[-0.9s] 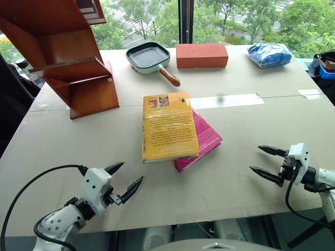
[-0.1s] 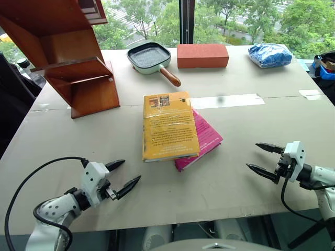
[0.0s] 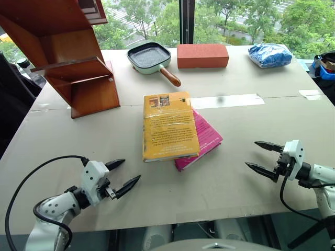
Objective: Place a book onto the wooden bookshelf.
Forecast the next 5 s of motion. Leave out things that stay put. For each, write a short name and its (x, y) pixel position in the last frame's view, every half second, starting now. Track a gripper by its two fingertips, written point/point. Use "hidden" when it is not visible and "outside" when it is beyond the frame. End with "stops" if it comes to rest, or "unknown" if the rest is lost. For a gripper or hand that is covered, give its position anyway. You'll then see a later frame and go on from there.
yellow book: (169, 126) (169, 126) (169, 126) (167, 128) (158, 61) (105, 44) (72, 49) stops
left gripper: (125, 159)/(141, 175) (120, 139)/(131, 150) (154, 136)/(154, 149) (161, 141)/(159, 149) (150, 91)/(148, 97) (97, 46)/(96, 59) (64, 41)/(65, 57) (60, 39)/(61, 58) (43, 41)/(49, 62) (96, 45)/(105, 59) (147, 49)/(154, 54)
right gripper: (254, 142)/(245, 163) (250, 131)/(243, 156) (246, 124)/(240, 152) (245, 122)/(238, 151) (244, 93)/(234, 119) (238, 67)/(228, 92) (237, 62)/(224, 84) (237, 62)/(221, 83) (236, 64)/(220, 85) (235, 66)/(220, 87) (237, 68)/(221, 89)

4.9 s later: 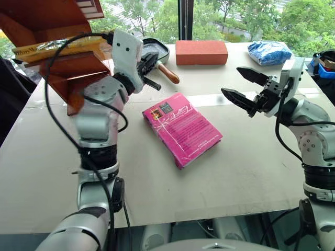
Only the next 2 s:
left gripper: (151, 50)/(158, 54) (132, 45)/(138, 51) (116, 43)/(122, 49) (119, 54)/(128, 58) (130, 134)/(136, 133)
right gripper: (236, 68)/(221, 89) (241, 67)/(224, 88) (243, 67)/(226, 88) (235, 67)/(226, 91) (253, 115)/(240, 132)

